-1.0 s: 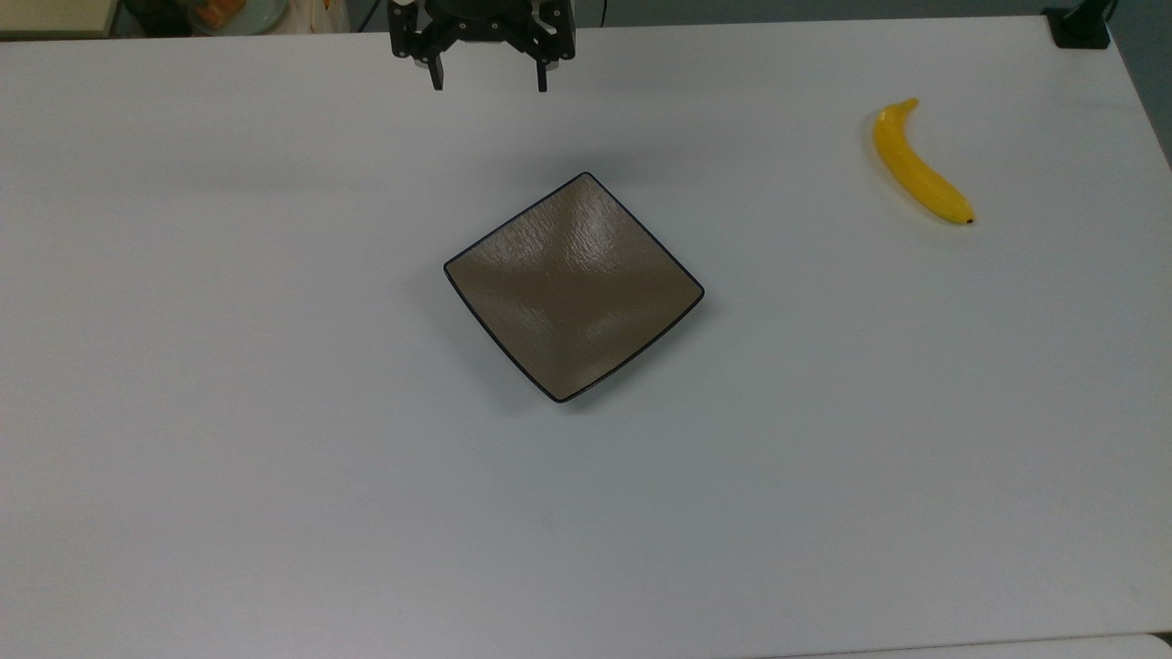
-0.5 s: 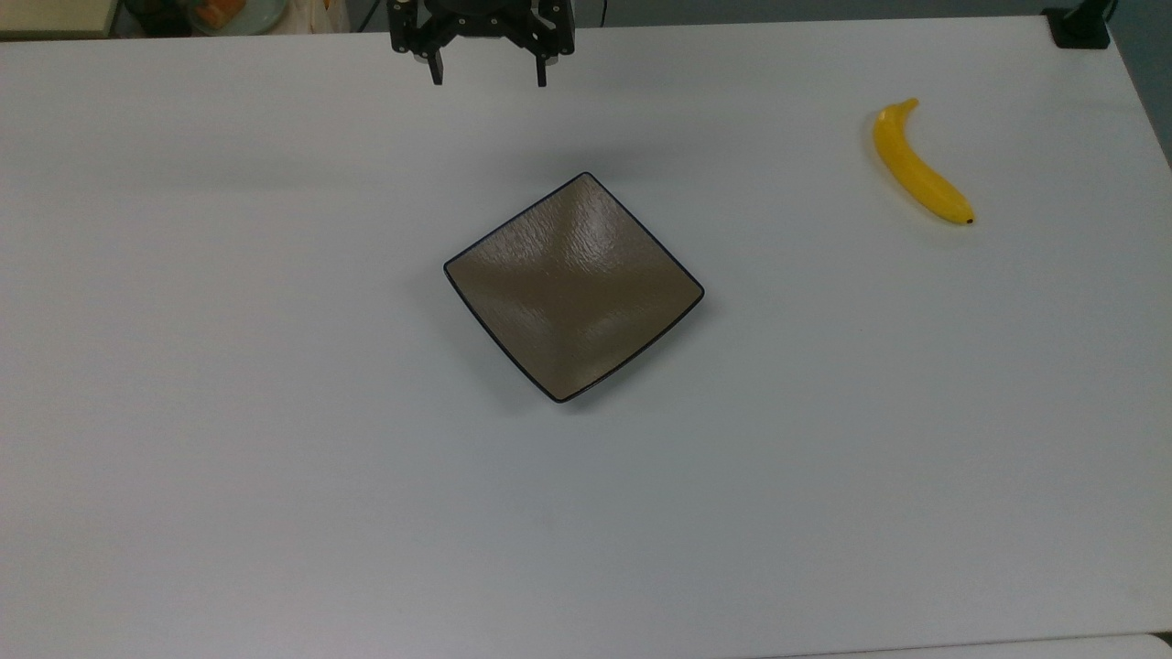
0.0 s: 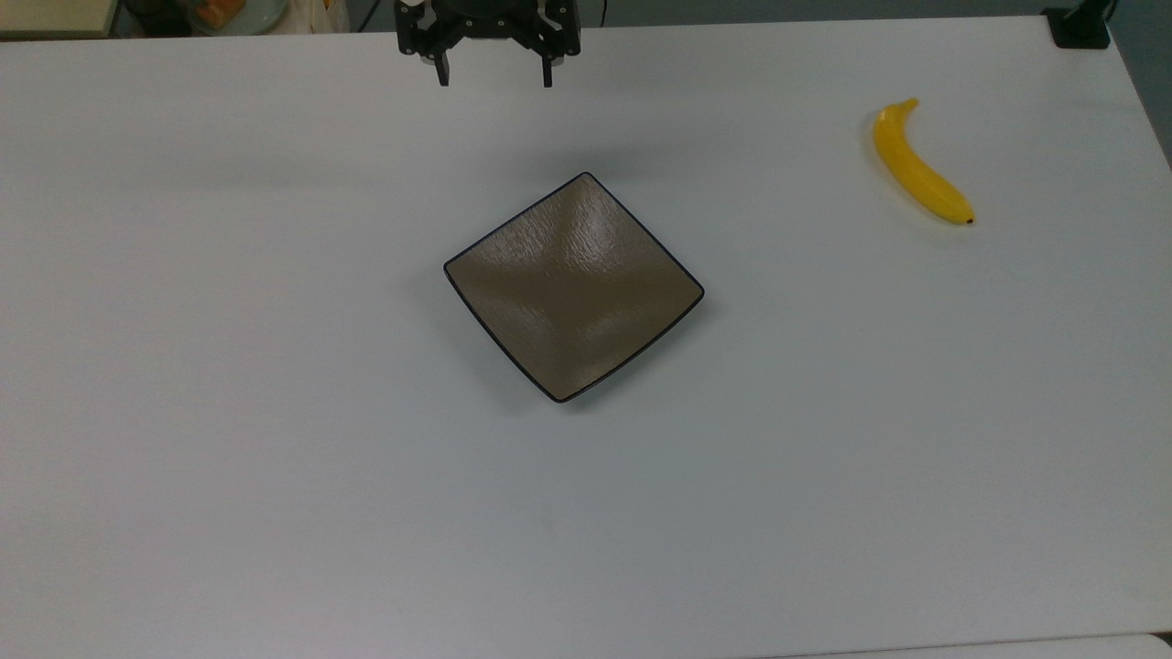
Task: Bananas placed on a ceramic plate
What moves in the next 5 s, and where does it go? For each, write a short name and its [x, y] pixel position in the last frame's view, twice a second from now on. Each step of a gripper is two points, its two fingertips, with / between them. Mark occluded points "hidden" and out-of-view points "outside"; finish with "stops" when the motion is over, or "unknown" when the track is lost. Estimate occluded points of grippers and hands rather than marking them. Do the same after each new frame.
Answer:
yellow banana: [916, 168] [916, 168] [916, 168] [916, 168] [916, 168] [916, 168] [916, 168] [918, 170] [929, 175] [945, 179] [895, 169]
gripper: [450, 76]/[544, 79] [480, 80]/[572, 80] [571, 94]/[659, 86] [686, 110]/[771, 102] [768, 122]/[849, 110] [840, 120]/[919, 106] [872, 130]/[948, 116] [876, 144]/[946, 131] [901, 154]/[925, 149] [912, 160]/[938, 155] [865, 152]/[893, 149]

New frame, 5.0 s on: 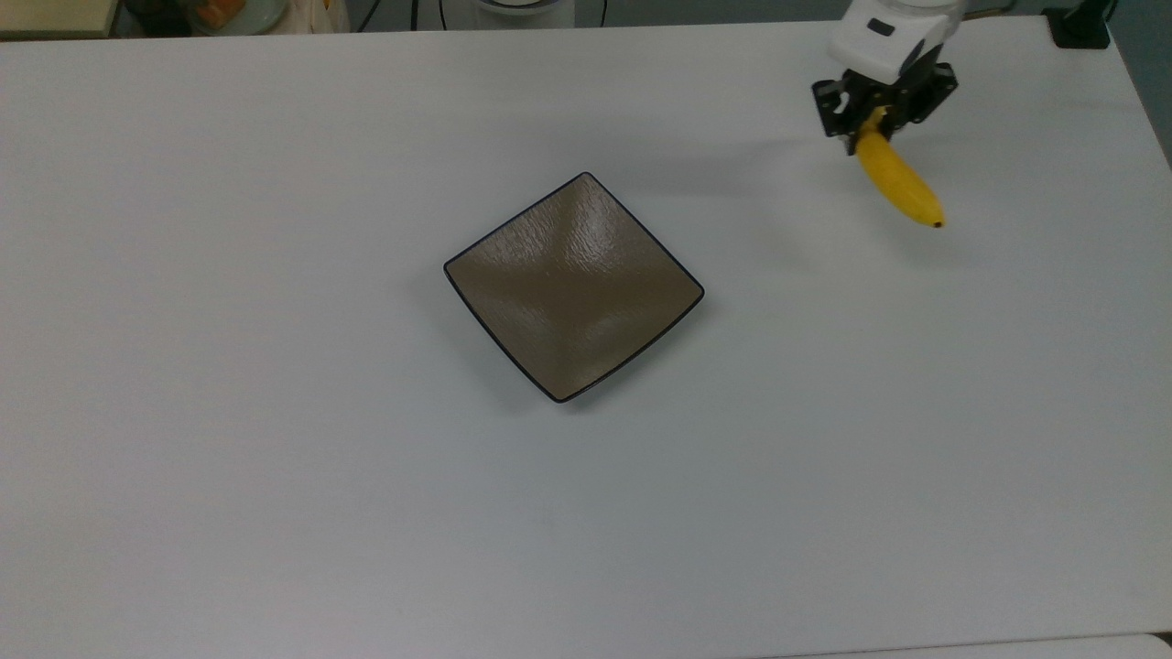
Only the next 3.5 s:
yellow banana: [890, 168] [784, 199] [676, 231] [612, 252] [546, 276] [559, 271] [569, 268] [575, 265]
gripper: [853, 150]/[880, 147] [749, 167]/[777, 165] [630, 202]/[658, 200] [575, 214]/[605, 213] [540, 213]/[619, 212] [530, 170]/[616, 172] [490, 107]/[584, 114] [462, 100]/[556, 110]

